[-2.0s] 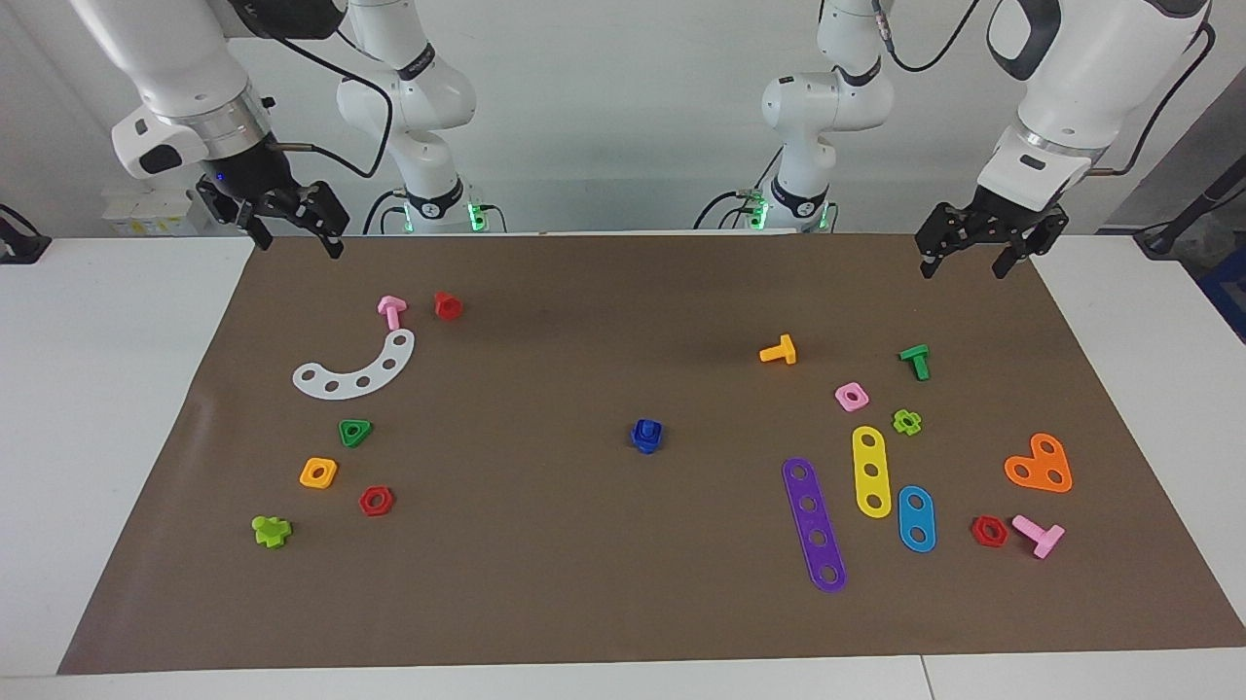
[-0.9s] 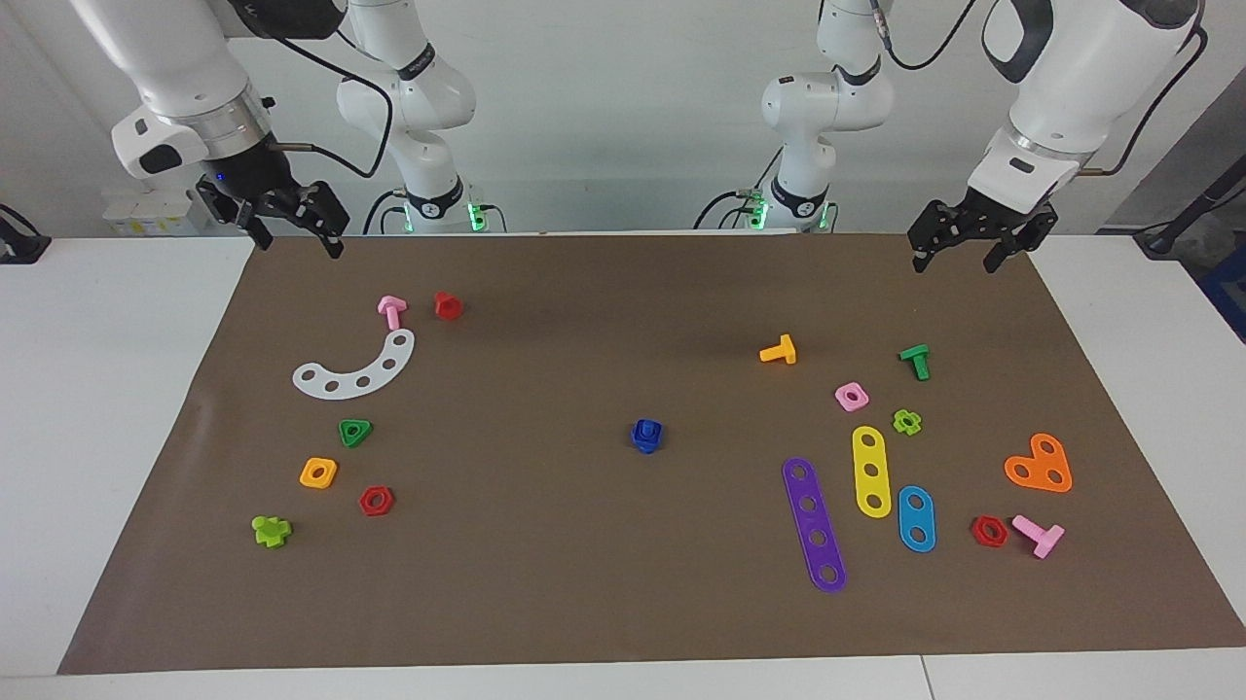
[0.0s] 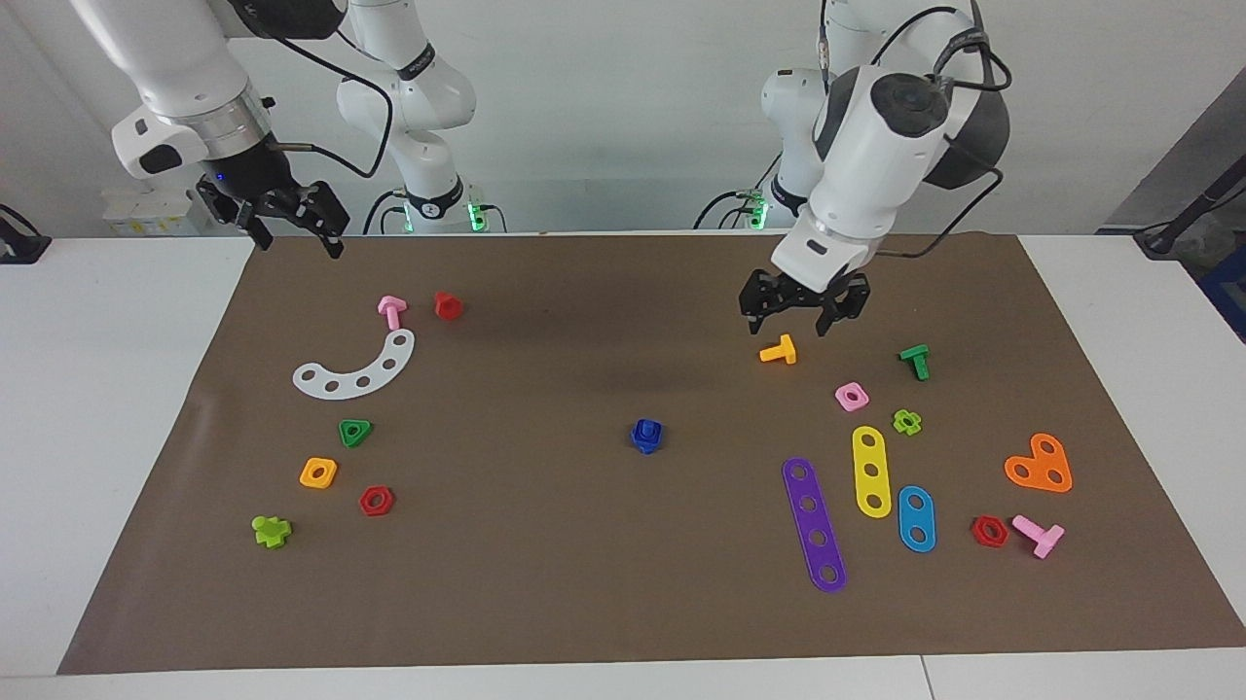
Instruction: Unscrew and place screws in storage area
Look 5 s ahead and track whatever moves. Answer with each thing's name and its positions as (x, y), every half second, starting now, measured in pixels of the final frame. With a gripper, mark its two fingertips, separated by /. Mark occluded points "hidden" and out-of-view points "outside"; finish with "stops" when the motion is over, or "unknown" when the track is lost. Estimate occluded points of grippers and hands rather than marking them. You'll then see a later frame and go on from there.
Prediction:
robot's left gripper: (757, 329)/(818, 330) (674, 379)/(731, 380) (629, 421)/(683, 425) (630, 432)/(677, 436) (624, 427)/(668, 432) (623, 430)/(665, 435) (623, 432)/(662, 436) (628, 430)/(666, 434) (632, 430)/(663, 433) (636, 430)/(662, 433) (638, 421)/(665, 423)

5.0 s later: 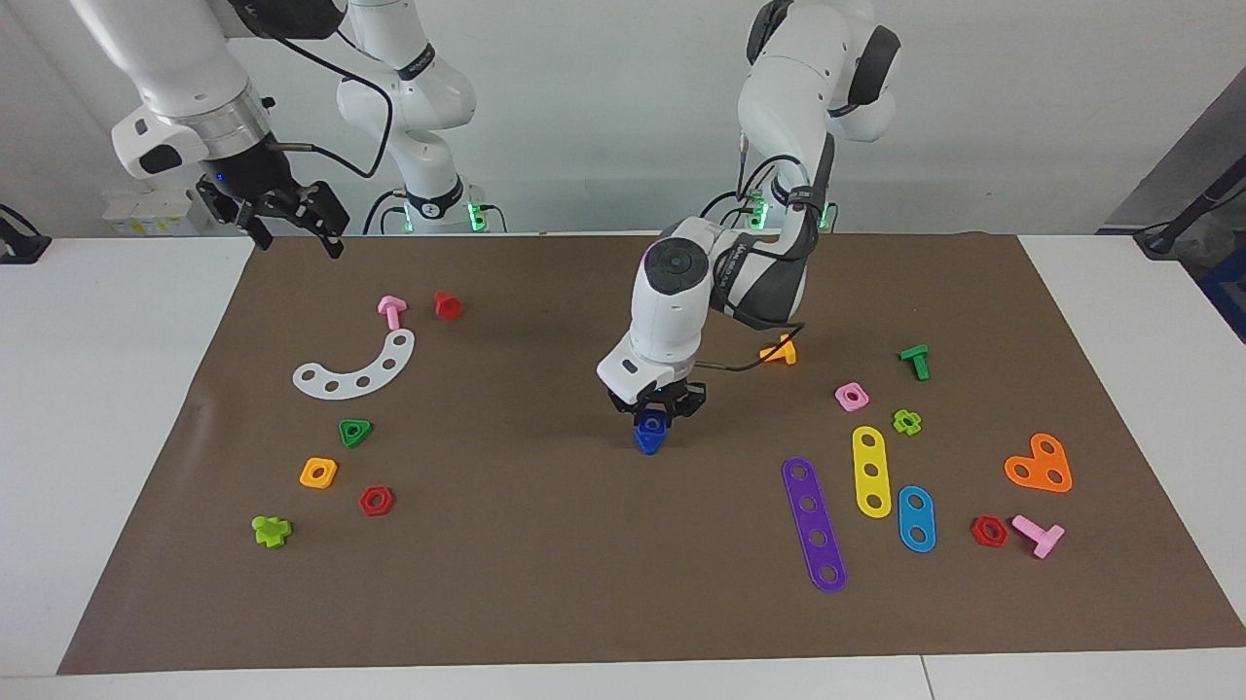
blue square nut: (652, 424) (719, 441) (788, 436) (790, 424) stops
blue triangular-head screw: (650, 437) (650, 437) (650, 437) (650, 437) (650, 437) (650, 437) (650, 437) (650, 437) (650, 437) (637, 437) (491, 435)
robot's left gripper: (638, 421)/(665, 423) (709, 443)/(738, 442) (779, 424)/(806, 426) (777, 417)/(802, 420) (789, 410)/(843, 415) (864, 357)/(922, 358) (900, 284)/(962, 283) (917, 254)/(983, 252) (916, 256)/(982, 253) (953, 257)/(1020, 252) (947, 286)/(1015, 282)
robot's right gripper: (268, 243)/(334, 252) (268, 243)/(334, 252) (268, 243)/(334, 252) (269, 244)/(335, 251) (400, 313)/(466, 314) (585, 402)/(644, 406) (626, 440)/(675, 442) (631, 438)/(667, 439) (635, 438)/(662, 439) (642, 438)/(653, 439) (487, 440)/(500, 440)

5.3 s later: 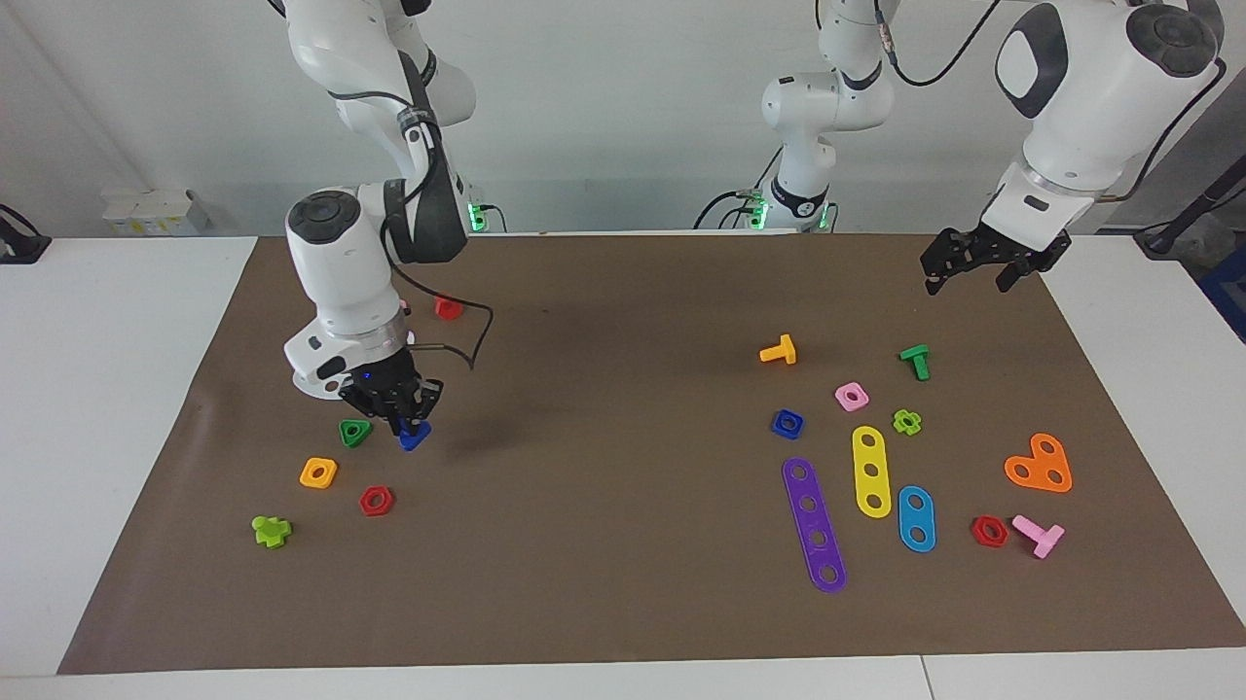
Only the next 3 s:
robot's right gripper: (400, 430)/(412, 431) (382, 438)/(394, 438) (390, 436)/(404, 436) (332, 388)/(392, 394) (259, 272)/(323, 282) (218, 244)/(284, 254) (237, 250)/(304, 259)

